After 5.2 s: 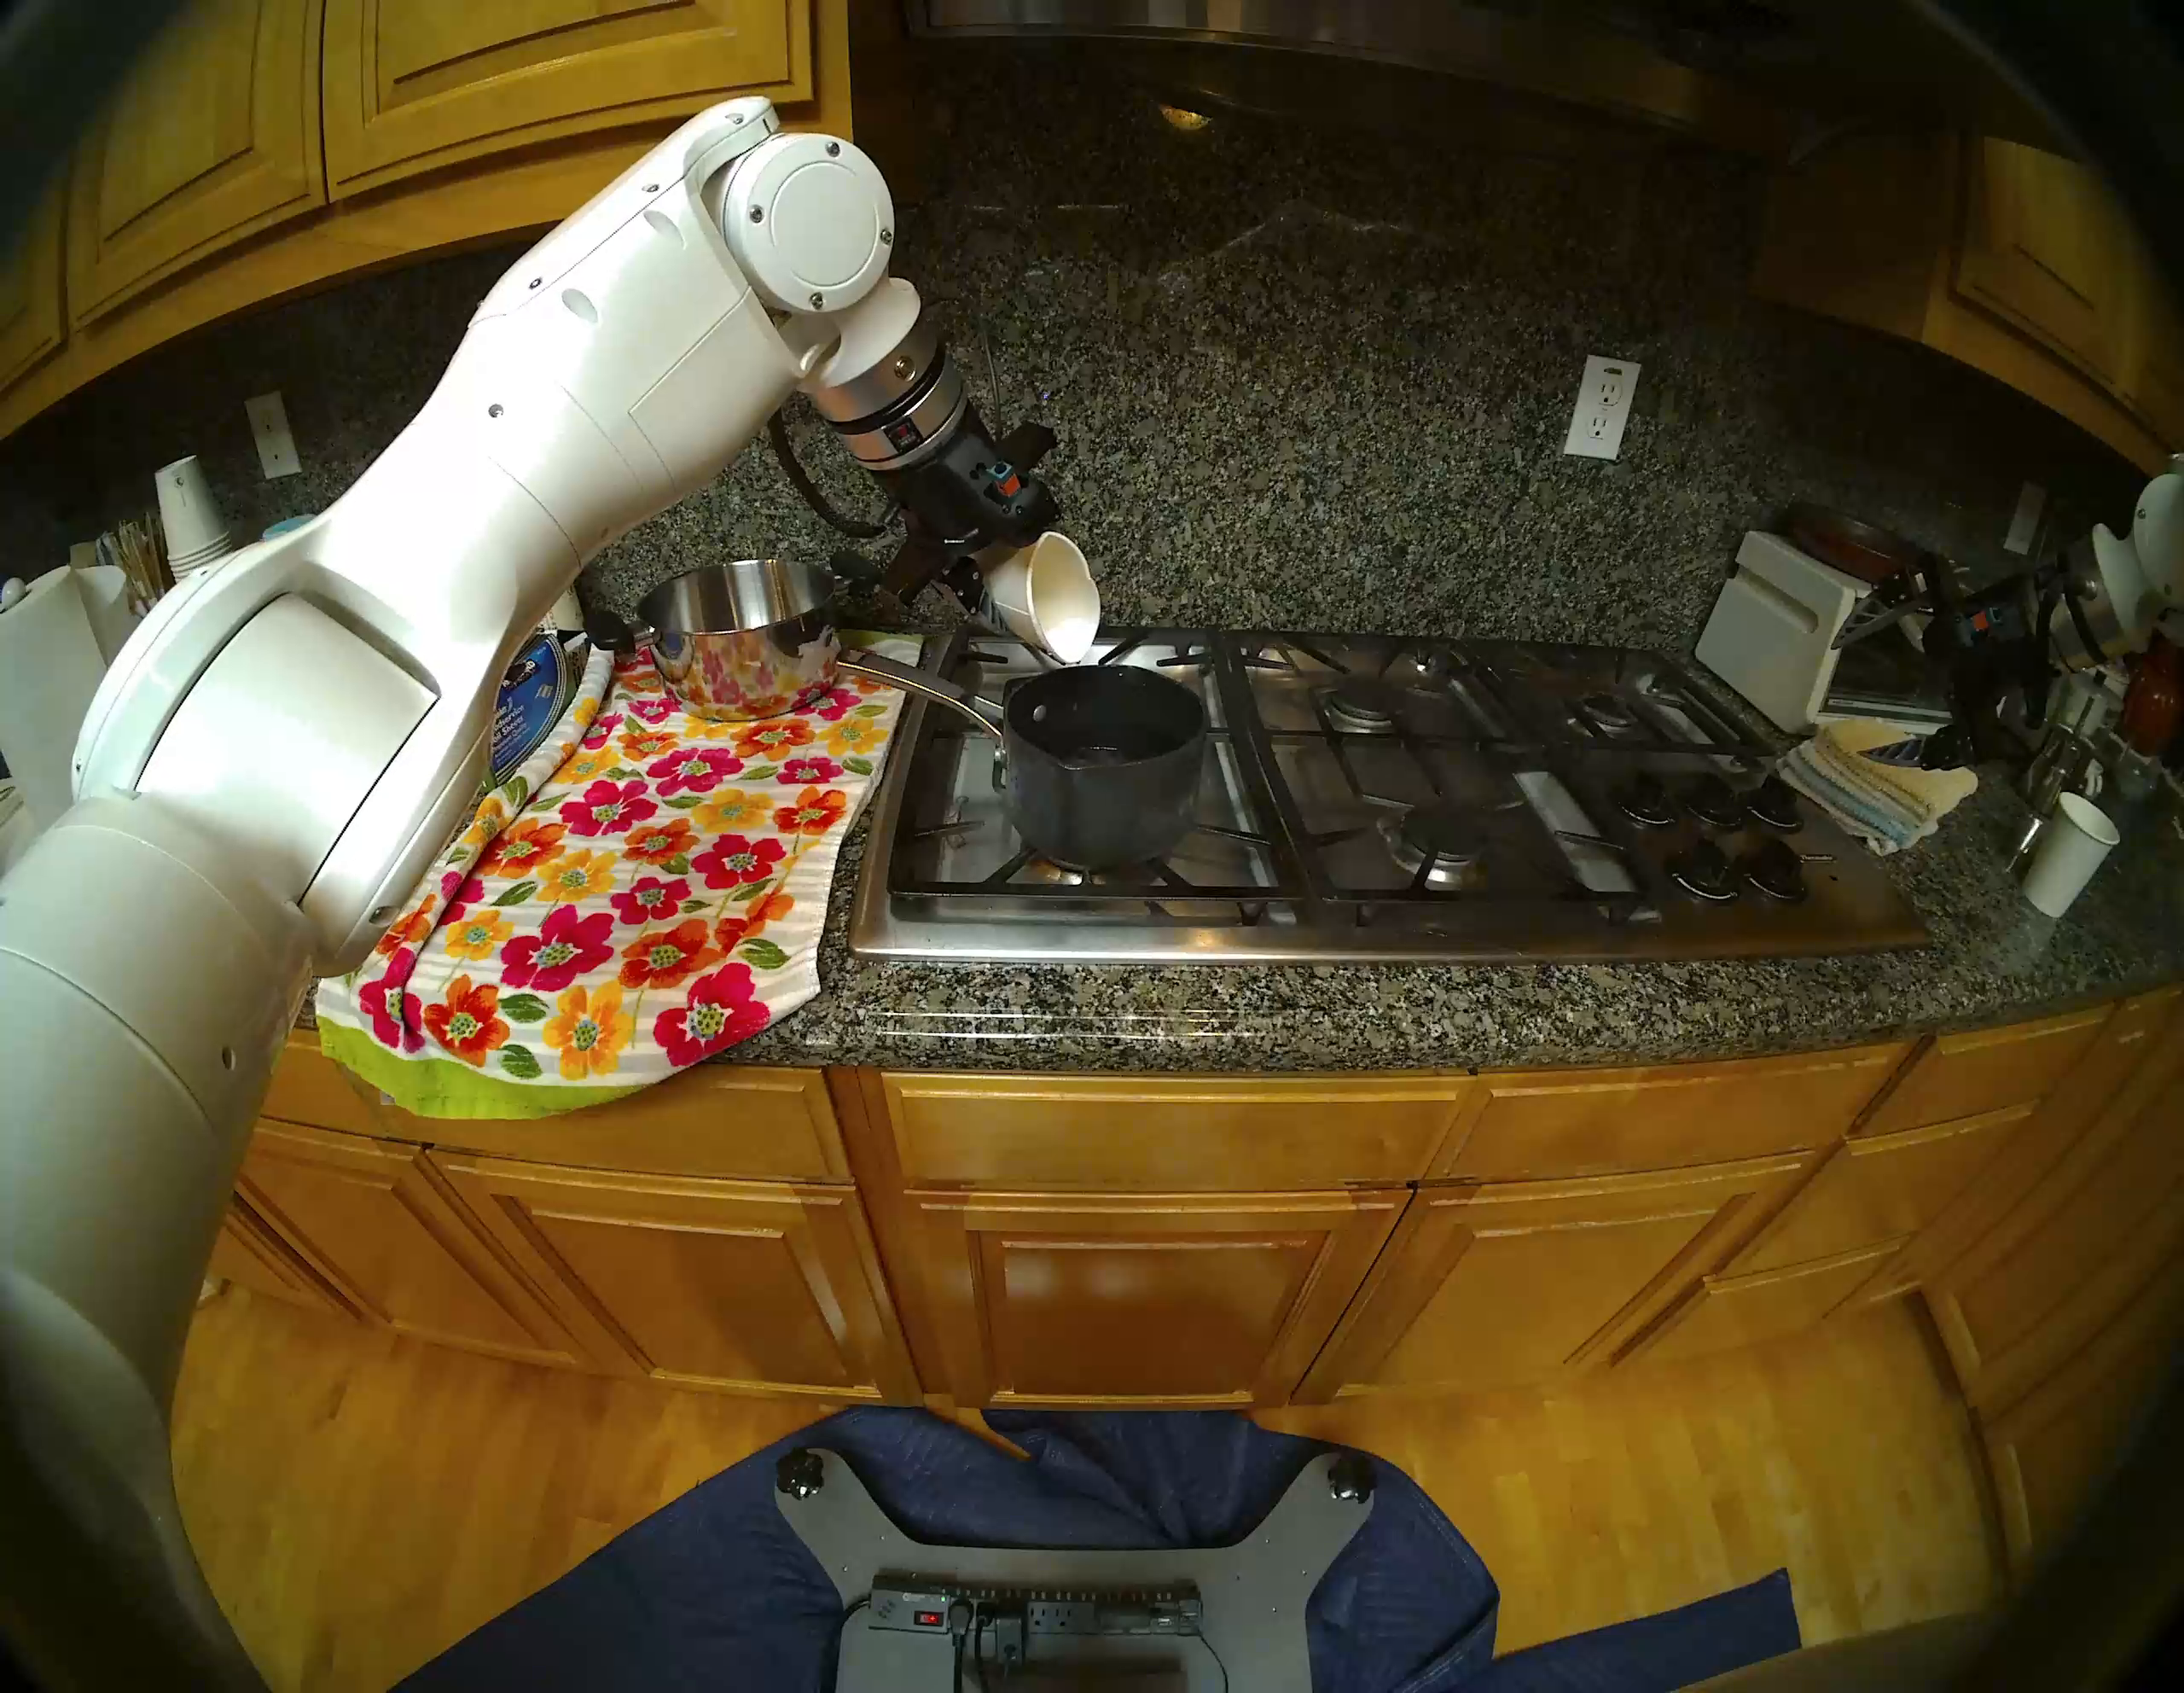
white paper cup: (1031, 594) (986, 544) (942, 494) (897, 444) (836, 489) (775, 535) (731, 580) (684, 644) (648, 683) (647, 700) (646, 717)
black two-finger gripper: (1014, 604)/(1010, 638) (973, 559)/(982, 592) (932, 513)/(953, 545) (891, 468)/(925, 498) (829, 506)/(874, 532) (768, 544)/(822, 567) (716, 589)/(781, 606) (663, 646)/(732, 659) (624, 682)/(696, 693) (623, 697)/(695, 709) (622, 711)/(693, 724)

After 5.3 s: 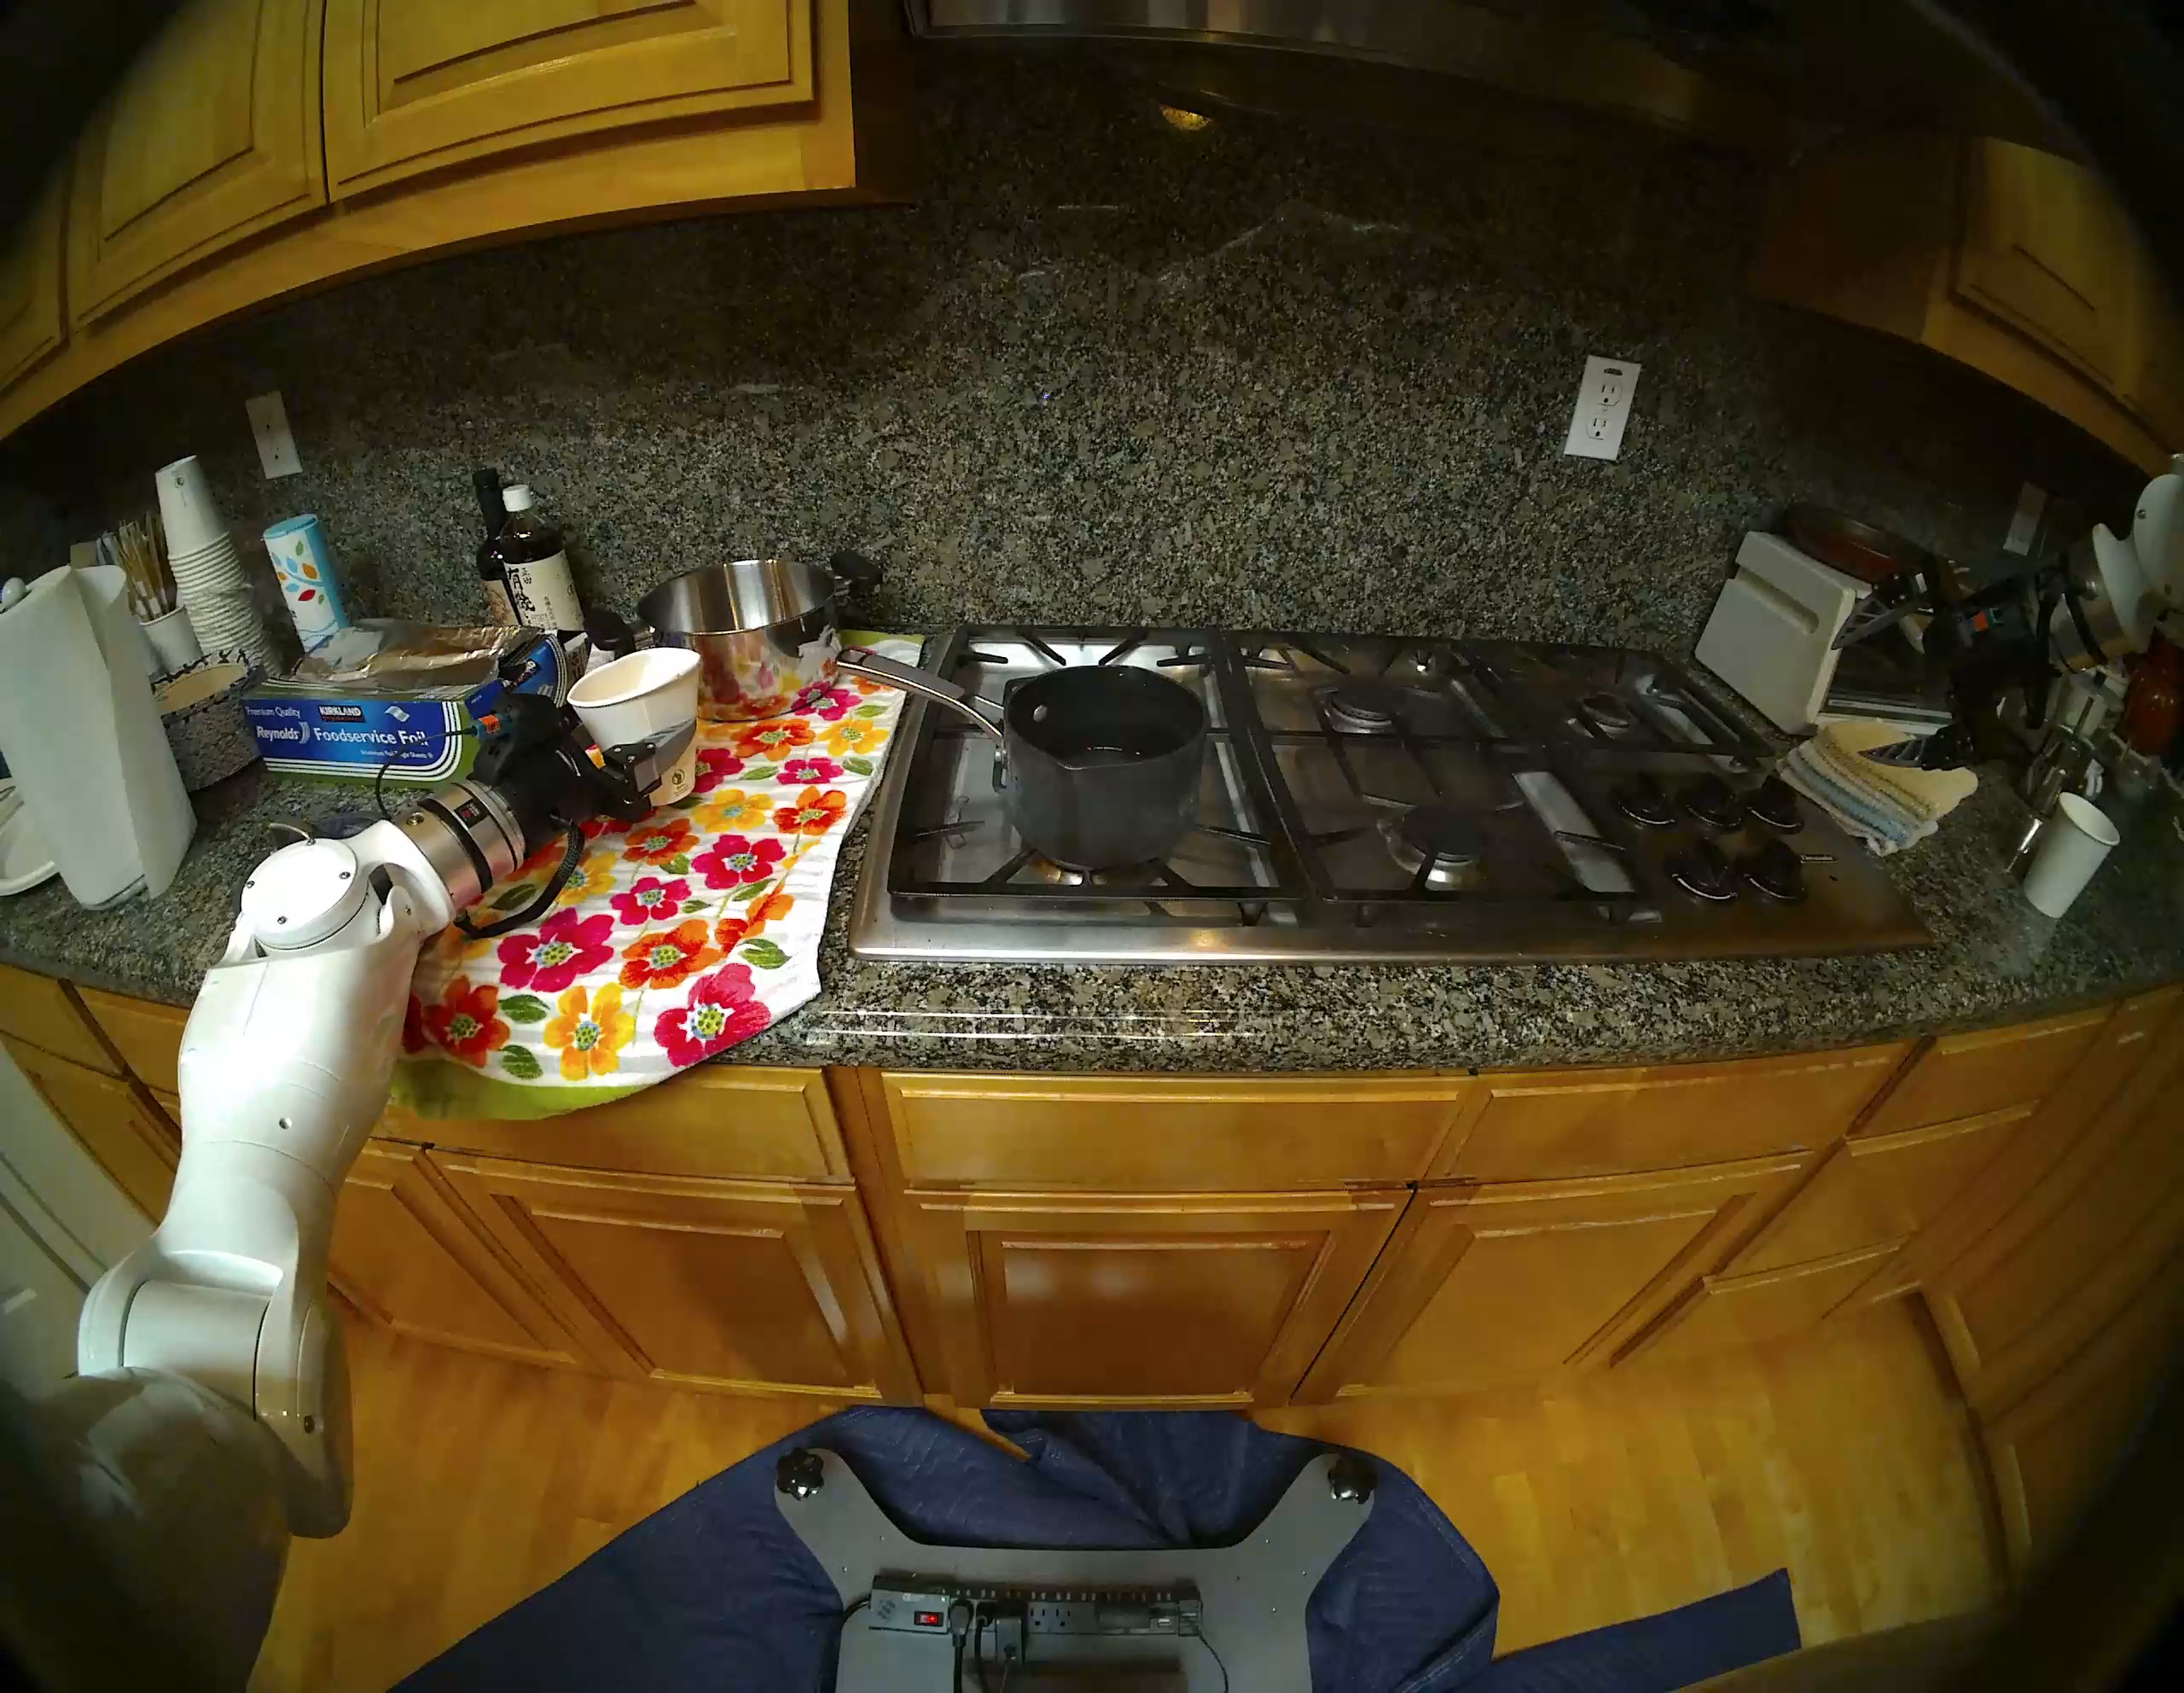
white paper cup: (645, 727) (637, 735) (633, 744) (643, 759) (646, 769) (640, 771) (633, 776) (623, 780) stops
black two-finger gripper: (621, 720)/(693, 734) (615, 724)/(687, 738) (613, 730)/(685, 744) (622, 748)/(696, 763) (618, 748)/(707, 778) (603, 735)/(710, 780) (595, 738)/(701, 780) (584, 743)/(690, 786) (573, 752)/(678, 793) stops

